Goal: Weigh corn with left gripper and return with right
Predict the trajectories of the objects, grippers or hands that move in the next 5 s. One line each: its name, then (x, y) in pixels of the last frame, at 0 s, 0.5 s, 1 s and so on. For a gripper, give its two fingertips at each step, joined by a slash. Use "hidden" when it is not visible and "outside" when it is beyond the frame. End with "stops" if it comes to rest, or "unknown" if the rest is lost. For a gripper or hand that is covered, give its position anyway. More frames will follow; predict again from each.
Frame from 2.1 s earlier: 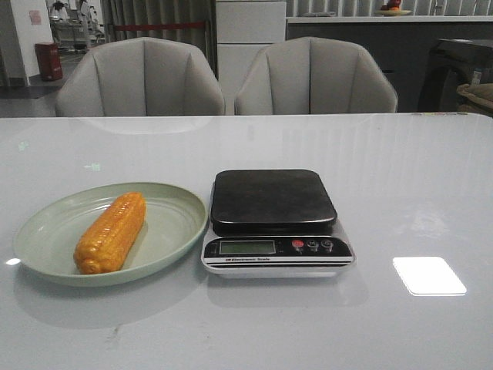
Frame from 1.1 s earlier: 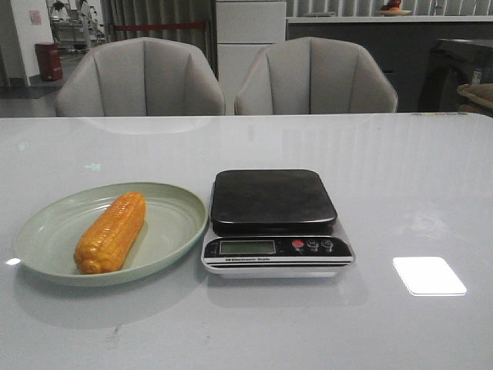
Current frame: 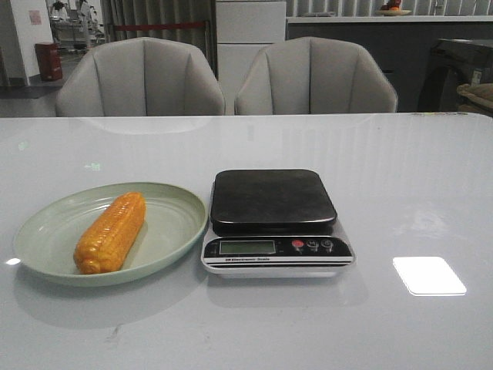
orange corn cob: (111, 234) (111, 234) (111, 234) (111, 234) (111, 234) (116, 230) (175, 176) (232, 158) (263, 188) (270, 194) (270, 194)
robot's left gripper: outside outside outside (7, 117)/(57, 116) (91, 192)/(143, 197) (96, 250)/(140, 255) (158, 182)/(181, 183) (261, 182)/(285, 179) (262, 194)/(312, 190) (237, 92)/(291, 85) (107, 7)/outside

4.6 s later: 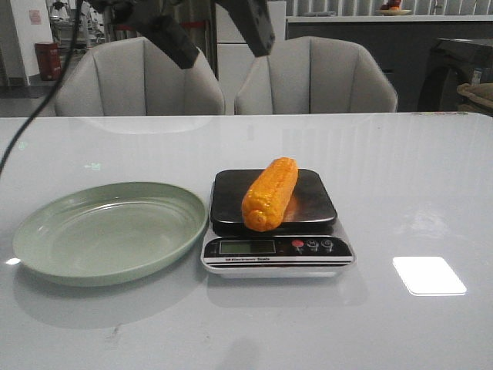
orange corn cob: (270, 194) (270, 194) (270, 194) (270, 194) (270, 194) (270, 194) (270, 194) (270, 194) (268, 195) (266, 195) (240, 201)
robot's left gripper: (219, 70)/(274, 61) outside outside outside stops
robot's right gripper: outside outside outside outside outside outside outside (391, 94)/(461, 99) (294, 130)/(360, 136) (253, 194)/(314, 202) (219, 197)/(259, 207)

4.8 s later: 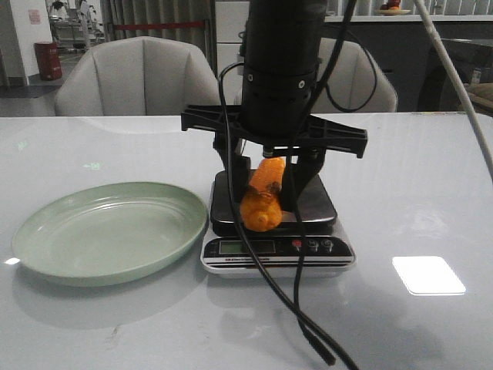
orange corn cob: (264, 195) (205, 209) (146, 223) (88, 237) stops
robot's right gripper: (243, 215)/(284, 223) (138, 184)/(181, 195) (62, 229)/(118, 243) (109, 173)/(170, 181) (255, 81)/(312, 88) (418, 32)/(486, 44) outside outside outside stops

